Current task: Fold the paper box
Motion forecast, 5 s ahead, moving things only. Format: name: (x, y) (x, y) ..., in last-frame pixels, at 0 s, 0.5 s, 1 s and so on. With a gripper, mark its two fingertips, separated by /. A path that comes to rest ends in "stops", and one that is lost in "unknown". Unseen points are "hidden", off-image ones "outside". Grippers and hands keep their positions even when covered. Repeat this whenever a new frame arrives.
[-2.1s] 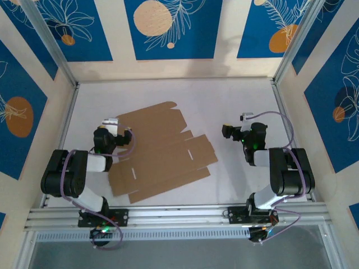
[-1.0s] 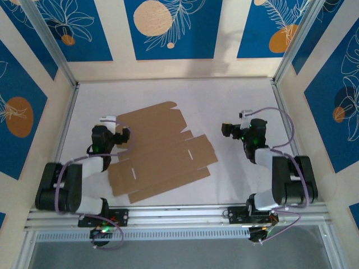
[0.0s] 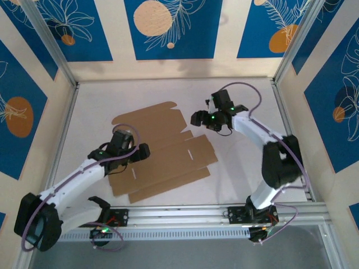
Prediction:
brown cardboard box blank: (160, 152) (161, 151) (161, 148) (161, 147) (162, 147) (165, 146) (179, 141) (179, 141) (178, 141) (177, 140) (184, 139)
robot's left gripper: (129, 155)/(146, 150) (137, 160)/(152, 155) (139, 153)/(155, 148) (141, 148)/(157, 144) (147, 146)/(162, 142) (138, 156)/(152, 149) (150, 141)/(164, 134) (119, 130)/(134, 123) (115, 145)/(126, 136) (117, 147)/(126, 138) (130, 140)/(134, 134)
robot's right gripper: (193, 122)/(205, 125) (191, 135)/(199, 137) (194, 138)/(203, 140) (193, 143)/(207, 146) (194, 145)/(205, 147) (192, 145)/(198, 146) (199, 146)/(208, 148) (182, 143)/(194, 144) (173, 148)/(180, 149) stops

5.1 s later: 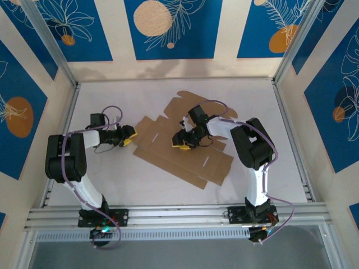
brown cardboard box blank: (186, 138) (185, 134) (183, 122) (182, 101) (184, 99) (184, 97) (181, 92) (178, 87) (175, 83) (174, 85) (174, 92)
robot's left gripper: (133, 138)/(137, 133) (135, 130)/(136, 129) (132, 109)/(132, 109) (140, 94)/(140, 94) (143, 85)/(143, 85) (154, 85)/(154, 86) (158, 84)/(158, 84) (121, 66)/(144, 88) (121, 86)/(139, 99) (141, 93)/(145, 97) (133, 77)/(133, 77)
robot's right gripper: (173, 145)/(180, 147) (174, 144)/(181, 146) (171, 108)/(180, 108) (169, 88)/(175, 71) (162, 88)/(161, 64) (160, 81)/(155, 65) (166, 74)/(165, 73) (169, 68)/(168, 67) (175, 64)/(175, 63) (178, 62)/(178, 61) (183, 67)/(195, 41)

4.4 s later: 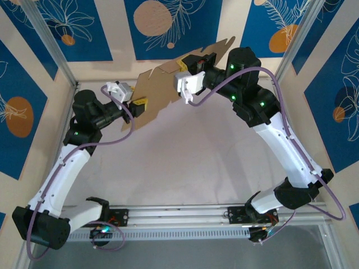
brown cardboard box blank: (174, 83) (174, 91) (174, 99) (172, 119) (171, 131) (171, 135) (171, 136) stops
robot's left gripper: (140, 91)/(147, 99) (137, 85)/(138, 86) (141, 79)/(142, 79) (147, 104)/(147, 104) (151, 109)/(151, 109) (163, 111)/(163, 111) (174, 112)/(175, 113) (175, 113)/(175, 113) (177, 114)/(177, 115) (178, 116)/(178, 117) (180, 103)/(185, 116)
robot's right gripper: (178, 62)/(178, 61) (178, 68)/(186, 45) (215, 61)/(234, 49) (207, 101)/(218, 102) (197, 134)/(207, 135) (186, 152)/(195, 154) (165, 152)/(172, 156) (201, 121)/(207, 130) (212, 98)/(215, 110) (205, 106)/(206, 112) (208, 109)/(208, 110)

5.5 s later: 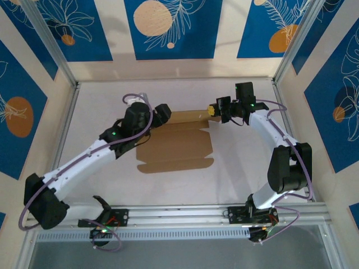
robot's left gripper: (154, 114)/(167, 108) (148, 123)/(151, 110) (148, 117)/(148, 113) (145, 115)/(145, 115) stops
robot's right gripper: (208, 110)/(208, 110) (207, 110)/(208, 110) (207, 111)/(207, 111) (211, 90)/(217, 102) (204, 101)/(215, 109) (194, 109)/(203, 116) (202, 102)/(214, 107) (193, 113)/(205, 117) (200, 110)/(212, 112) (198, 120)/(208, 107) (198, 122)/(204, 110)

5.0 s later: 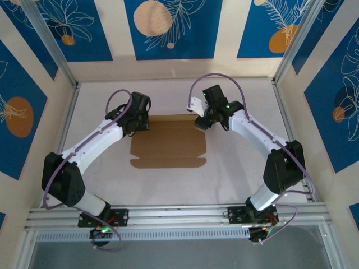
brown cardboard box blank: (168, 138) (169, 135) (169, 135) (169, 137) (168, 137) (169, 136) (169, 133) (165, 130) (161, 127) (158, 126) (158, 130)
robot's left gripper: (144, 116)/(144, 116) (145, 115)/(145, 115) (145, 114)/(145, 114) (145, 116)/(145, 116) (144, 116)/(144, 116) (145, 115)/(145, 115) (145, 115)/(145, 115) (137, 110)/(137, 110) (134, 111)/(134, 111) stops
robot's right gripper: (198, 122)/(204, 110) (198, 109)/(199, 108) (196, 111)/(201, 111) (200, 118)/(206, 117) (202, 120)/(208, 119) (195, 119)/(197, 119) (187, 111)/(190, 112) (200, 109)/(211, 112) (200, 126)/(206, 127) (192, 114)/(200, 117) (173, 114)/(181, 102)

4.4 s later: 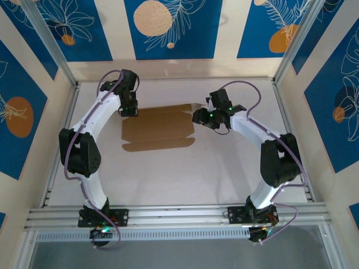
brown cardboard box blank: (158, 125) (158, 129) (159, 133) (160, 137) (163, 142) (167, 143) (170, 142) (170, 140) (169, 139) (168, 141) (166, 142)
robot's left gripper: (134, 110)/(134, 110) (133, 109)/(133, 109) (135, 113)/(135, 113) (135, 116)/(136, 105) (142, 114)/(142, 110) (146, 117)/(146, 116) (147, 114)/(147, 113) (146, 116)/(146, 115) (157, 112)/(157, 111) (156, 113)/(156, 113) (149, 118)/(150, 118)
robot's right gripper: (194, 120)/(202, 122) (174, 108)/(184, 99) (172, 115)/(174, 106) (174, 114)/(174, 113) (177, 118)/(177, 117) (176, 123)/(177, 117) (185, 90)/(188, 86) (185, 94)/(192, 99) (191, 96)/(200, 95) (200, 93)/(209, 94) (208, 91)/(218, 93)

